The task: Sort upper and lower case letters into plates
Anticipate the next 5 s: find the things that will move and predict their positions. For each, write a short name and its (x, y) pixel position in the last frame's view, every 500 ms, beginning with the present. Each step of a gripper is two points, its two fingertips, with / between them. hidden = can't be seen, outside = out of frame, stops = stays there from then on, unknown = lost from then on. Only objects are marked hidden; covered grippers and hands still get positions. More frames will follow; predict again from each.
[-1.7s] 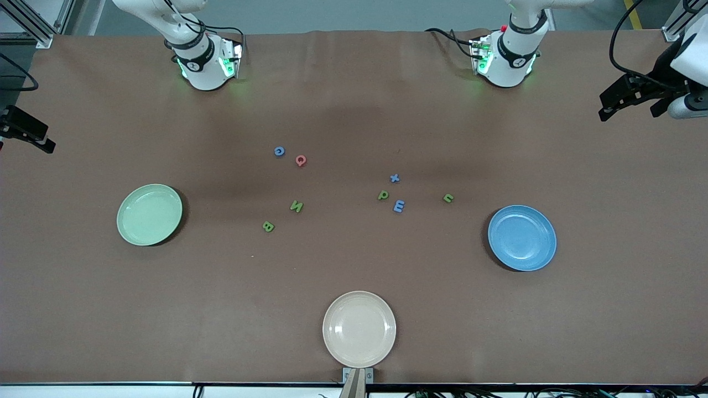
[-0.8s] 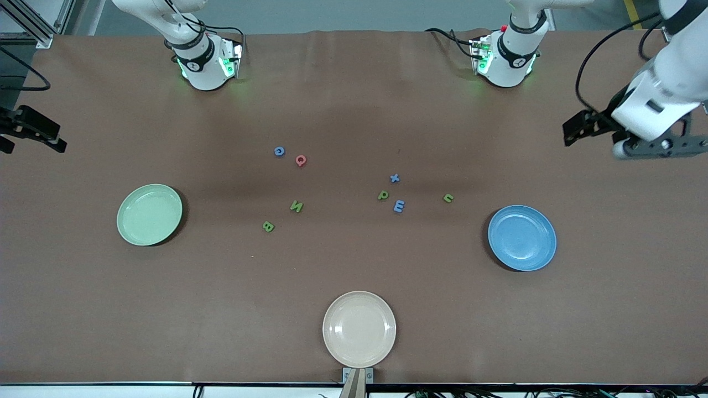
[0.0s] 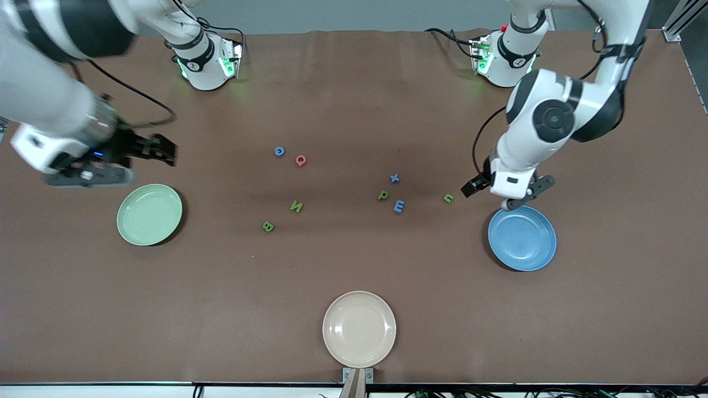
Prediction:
green letter B: (269, 227) (269, 227) (269, 227) (269, 227) hidden hidden hidden hidden hidden hidden (158, 203)
green letter u: (448, 198) hidden hidden hidden hidden hidden hidden hidden (519, 230) stops
robot's left gripper: (470, 192)/(497, 176) (449, 201)/(467, 184) (444, 203)/(459, 189) (445, 202)/(455, 193) (448, 206)/(453, 201) (504, 236)/(510, 230) (520, 238)/(530, 226) (491, 238)/(509, 215) (418, 223)/(433, 199) (404, 221)/(413, 196) (398, 220)/(405, 196)
robot's right gripper: (128, 163)/(169, 161) (230, 190)/(263, 197) (256, 197)/(281, 209) (258, 213)/(279, 228) (263, 221)/(279, 233) (268, 225)/(276, 230) (262, 220)/(271, 225) (184, 203)/(195, 206) (145, 197)/(156, 197) (146, 204)/(156, 204) (153, 203)/(162, 202)

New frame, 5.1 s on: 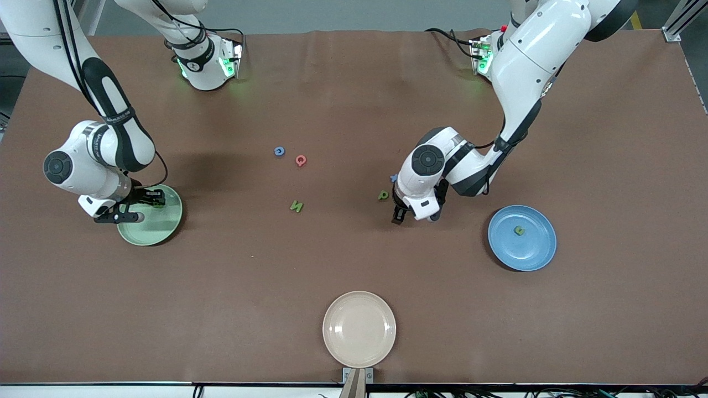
robot's left gripper: (396, 219)/(403, 197) (396, 215)/(399, 204) (406, 225)/(409, 214) (468, 246)/(473, 234) (517, 246)/(523, 235) (535, 244)/(543, 234) (519, 250)/(537, 227) (446, 232)/(461, 208) (391, 211)/(403, 189) (378, 203)/(390, 186) (379, 202)/(389, 188)
robot's right gripper: (152, 203)/(163, 202) (148, 199)/(173, 196) (203, 189)/(232, 194) (271, 198)/(297, 207) (280, 203)/(304, 212) (287, 204)/(303, 210) (294, 206)/(303, 209) (290, 204)/(299, 208) (207, 195)/(218, 197) (138, 199)/(149, 198) (146, 208)/(156, 208)

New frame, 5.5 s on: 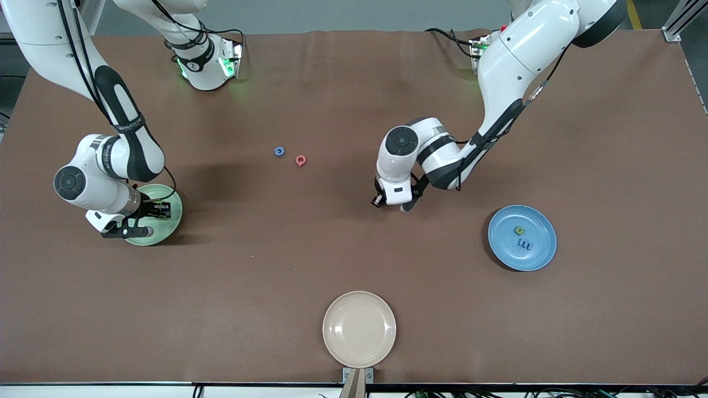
blue letter x: hidden (395, 178) (395, 178) (395, 178) (395, 178) (395, 178) hidden hidden (395, 178) (397, 179) (433, 212)
robot's left gripper: (381, 202)/(386, 194) (419, 231)/(425, 221) (490, 238)/(497, 229) (516, 238)/(523, 227) (501, 239)/(519, 215) (448, 212)/(463, 187) (400, 188)/(416, 168) (392, 182)/(405, 169) (391, 181)/(403, 170) (394, 182)/(399, 177) (426, 217)/(431, 211)
robot's right gripper: (158, 216)/(168, 215) (159, 216)/(170, 215) (153, 204)/(182, 203) (219, 174)/(248, 178) (274, 159)/(303, 162) (286, 154)/(314, 157) (286, 157)/(312, 159) (292, 160)/(310, 161) stops

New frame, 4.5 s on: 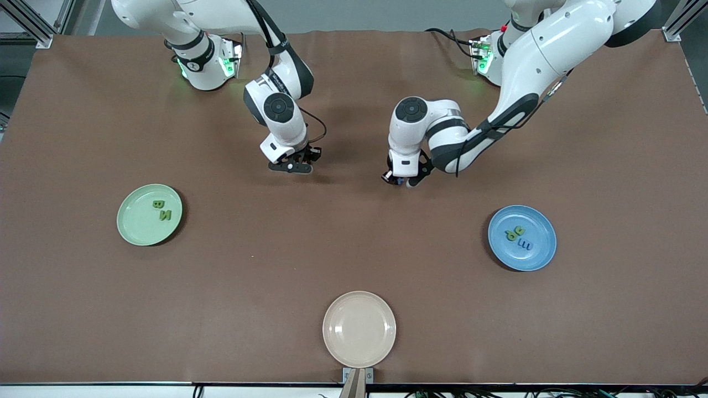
blue letter x: (397, 179) (433, 213) hidden hidden (539, 237) stops
robot's left gripper: (394, 182)/(400, 177) (427, 218)/(432, 212) (488, 235)/(494, 230) (528, 239)/(535, 234) (534, 247)/(555, 231) (559, 261)/(588, 246) (605, 248)/(644, 237) (645, 212)/(700, 205) (626, 195)/(677, 191) (639, 169)/(688, 165) (625, 138)/(673, 133)
robot's right gripper: (299, 161)/(309, 162) (296, 156)/(306, 157) (234, 160)/(247, 160) (157, 188)/(169, 185) (133, 207)/(145, 203) (133, 211)/(144, 208) (136, 211)/(147, 208) (130, 204)/(157, 196) (180, 169)/(211, 169) (239, 162)/(268, 166) (257, 161)/(283, 164)

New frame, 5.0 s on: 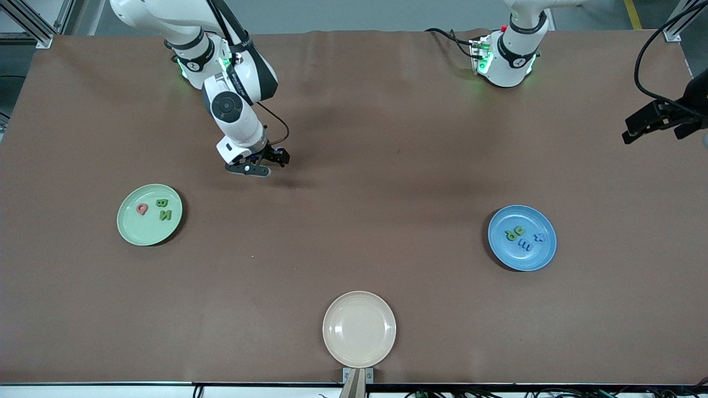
robot's left gripper: (626, 140)/(674, 135) (616, 134)/(664, 131) (616, 134)/(664, 131) (618, 134)/(666, 130) (620, 134)/(668, 130) (620, 134)/(668, 130) (620, 134)/(668, 130) (619, 134)/(667, 130) (617, 134)/(665, 130) (616, 134)/(664, 130) (606, 133)/(655, 131)
robot's right gripper: (256, 161)/(282, 164) (262, 156)/(288, 159) (266, 153)/(290, 155) (273, 153)/(288, 155) (274, 153)/(288, 154) (276, 152)/(286, 153) (276, 152)/(287, 153) (275, 158)/(285, 159) (210, 182)/(222, 182) (137, 203)/(148, 200) (139, 220)/(150, 217)

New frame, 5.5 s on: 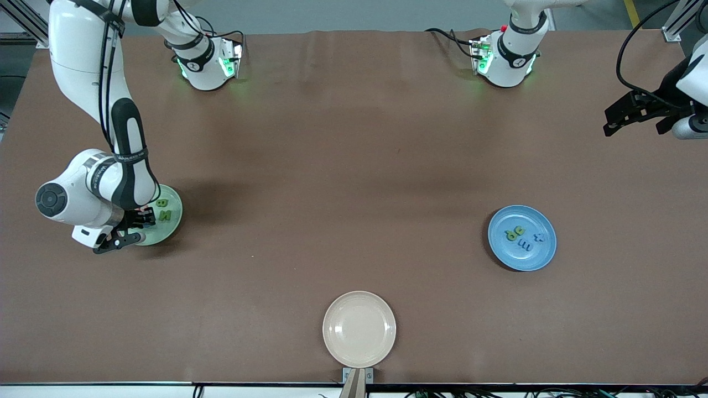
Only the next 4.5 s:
robot's right gripper: (142, 226)/(152, 222) (143, 227)/(164, 220) (146, 200)/(176, 195) (137, 172)/(172, 169) (132, 180)/(165, 177) (111, 176)/(147, 172) (71, 152)/(112, 148) (40, 133)/(86, 131) (38, 131)/(83, 128) (27, 134)/(74, 131)

